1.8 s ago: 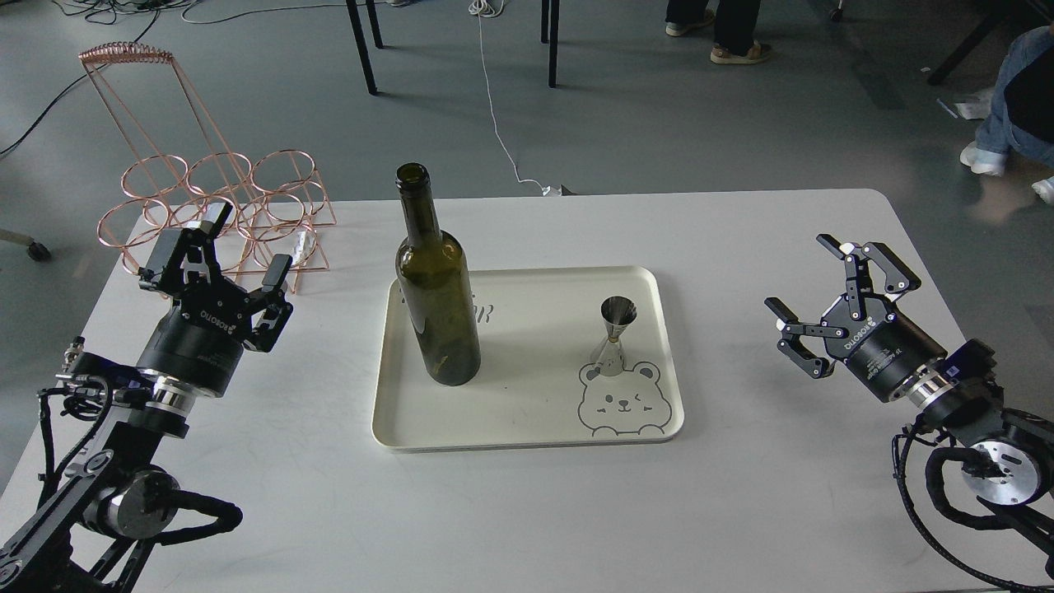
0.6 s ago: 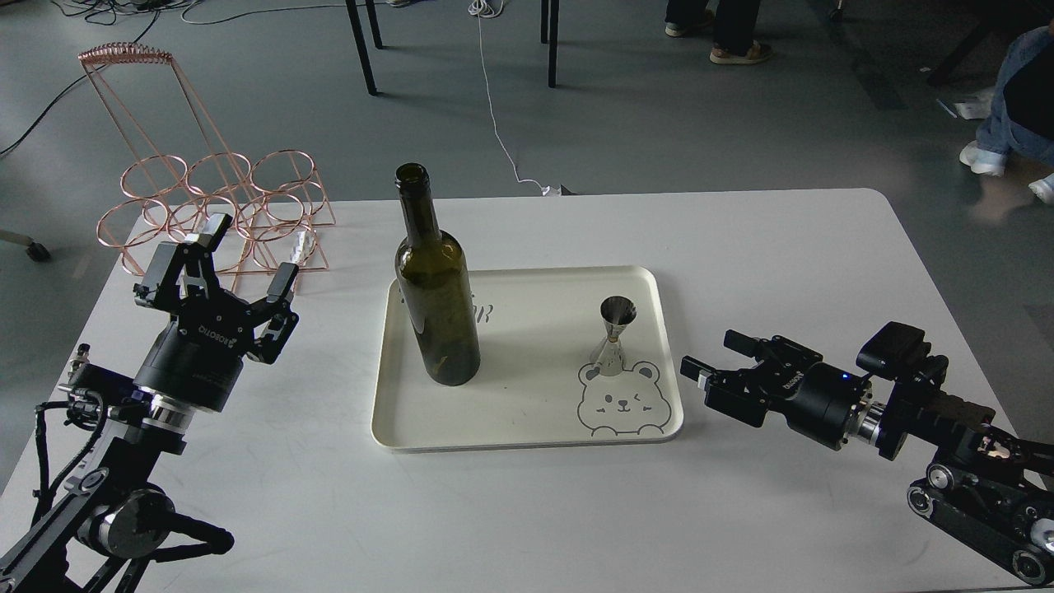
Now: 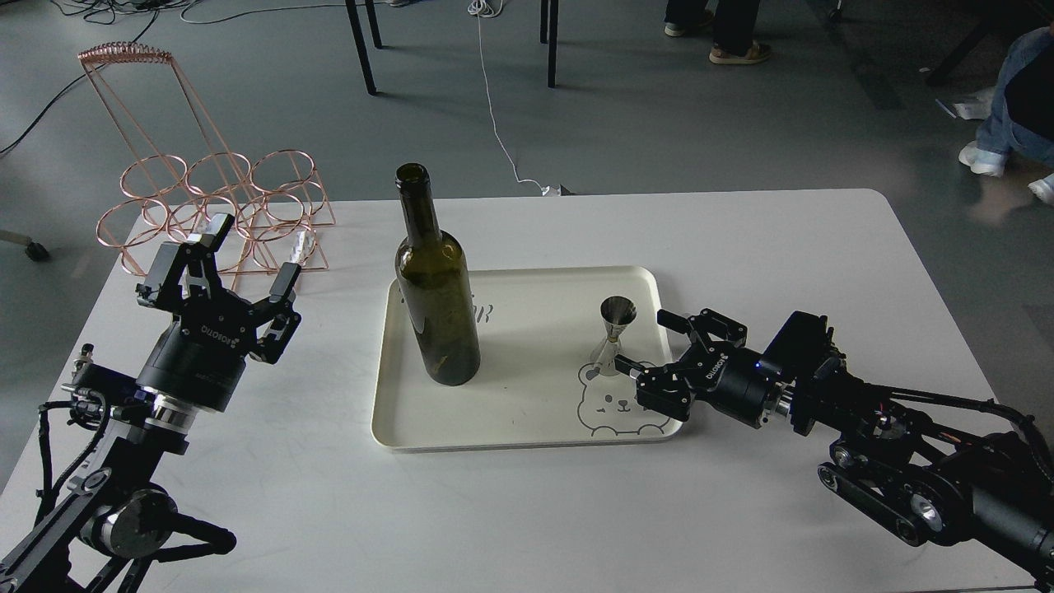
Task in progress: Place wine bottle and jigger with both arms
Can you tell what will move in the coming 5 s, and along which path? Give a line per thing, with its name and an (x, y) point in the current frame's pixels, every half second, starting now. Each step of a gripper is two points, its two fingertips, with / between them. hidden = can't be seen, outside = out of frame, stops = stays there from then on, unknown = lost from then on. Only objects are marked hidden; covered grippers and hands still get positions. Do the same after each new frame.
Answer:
steel jigger: (614, 334) (614, 334) (613, 333) (683, 279) (757, 273) (787, 308) (784, 317) stops
robot's left gripper: (231, 221)/(297, 266) (233, 222)/(298, 268) (233, 221)/(298, 266) (233, 218)/(299, 264) (233, 218)/(299, 264) (233, 217)/(299, 263) (233, 214)/(300, 260) (234, 210)/(302, 256) (233, 211)/(301, 257) (221, 204)/(290, 250) (208, 166)/(261, 218)
robot's right gripper: (613, 364)/(651, 323) (586, 344)/(608, 321) (589, 330)/(597, 322) (634, 245)/(644, 238) (770, 284)/(782, 280) (763, 296)/(778, 290) (759, 308)/(788, 298) (780, 326)/(832, 306) (843, 332)/(889, 328) (821, 127)/(802, 182) (740, 174)/(706, 234)

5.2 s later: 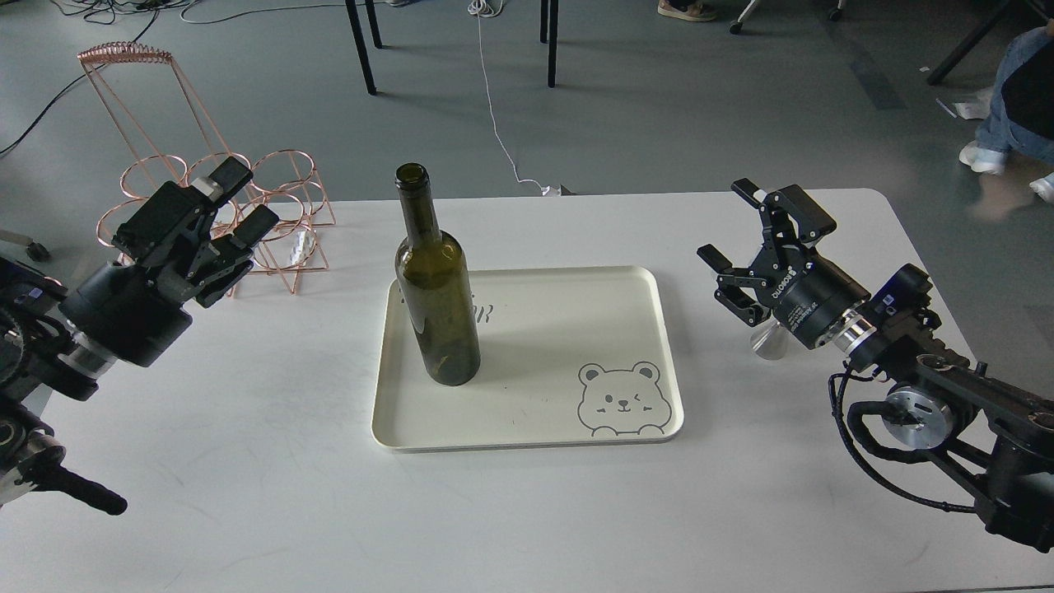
dark green wine bottle: (436, 290) (436, 290) (436, 290) (436, 290) (436, 290) (436, 290) (442, 296) (420, 178) (287, 88) (219, 98) (221, 105)
robot's left gripper: (278, 188)/(288, 220) (364, 218)/(317, 181) (408, 241)/(359, 190) (440, 246)/(393, 197) (466, 242)/(421, 195) (477, 227)/(445, 194) (474, 214)/(467, 206) (449, 81)/(440, 72) outside outside outside

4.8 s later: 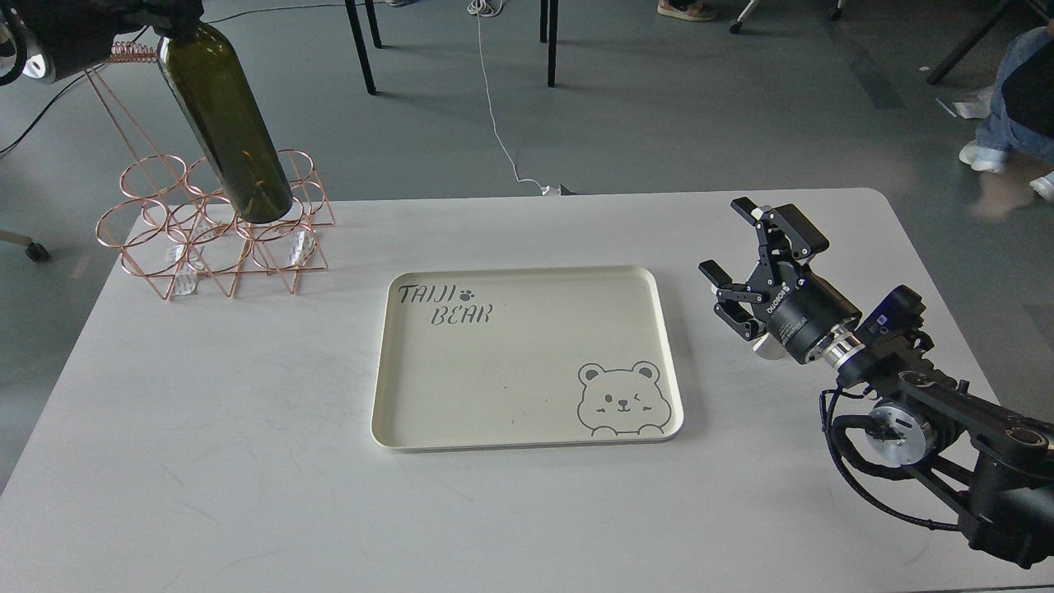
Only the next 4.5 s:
dark green wine bottle: (216, 100) (229, 114) (234, 120) (240, 137) (250, 161) (257, 176) (256, 184) stops
robot's left gripper: outside outside (242, 8)/(229, 4) (250, 34)/(237, 30) (262, 68)/(249, 64) (280, 91)/(250, 83) (281, 88)/(222, 74) outside outside (322, 137)/(372, 193)
robot's right gripper: (739, 202)/(707, 260) (739, 205)/(707, 263) (740, 205)/(708, 263) (740, 205)/(708, 263) (740, 207)/(708, 264) (740, 209)/(709, 267) (740, 212)/(708, 270) (744, 202)/(709, 260) (744, 178)/(702, 234) (744, 190)/(697, 243)

